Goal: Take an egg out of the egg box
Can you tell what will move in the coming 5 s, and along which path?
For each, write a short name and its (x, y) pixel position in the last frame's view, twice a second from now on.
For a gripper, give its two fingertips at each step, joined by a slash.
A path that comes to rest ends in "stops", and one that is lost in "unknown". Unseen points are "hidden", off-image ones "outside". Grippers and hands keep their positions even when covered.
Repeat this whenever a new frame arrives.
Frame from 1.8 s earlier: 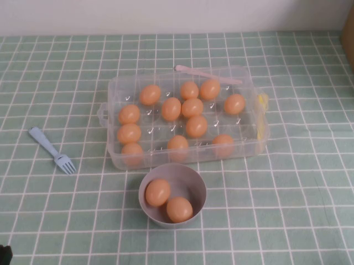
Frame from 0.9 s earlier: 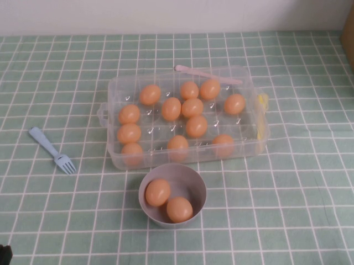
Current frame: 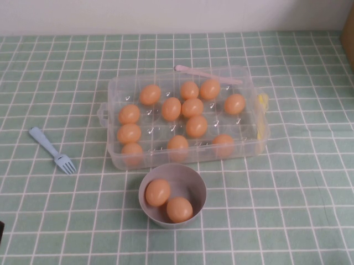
robot's left gripper: outside (4, 218)/(4, 218) (36, 203)/(36, 203) (92, 136)/(92, 136) (129, 107)/(129, 107) (147, 122)/(147, 122) (130, 124)/(130, 124) (122, 130)/(122, 130) (133, 126)/(142, 136) (126, 126)/(138, 139) (123, 120)/(136, 132)

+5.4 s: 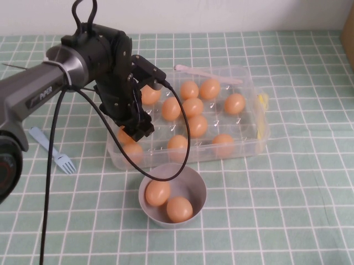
brown egg: (129, 134) (129, 135) (129, 135) (128, 124) (139, 97) (157, 166) (171, 179) (180, 187) (182, 188) stops
robot's left gripper: (124, 125)/(137, 136) (125, 128)/(138, 140) (125, 128)/(137, 138) (124, 118)/(136, 128) (136, 88)/(149, 102) (152, 154)/(161, 171) (175, 172)/(184, 188) (177, 180)/(186, 195) (175, 174)/(187, 194) (171, 144)/(184, 162) (128, 156)/(128, 156)

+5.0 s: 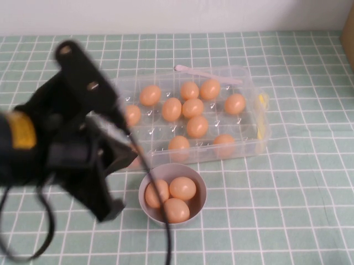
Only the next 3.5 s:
robot's left gripper: (128, 156)/(128, 156) (107, 182)/(107, 183) (108, 143)/(108, 143) (78, 126)/(78, 126) outside outside outside outside

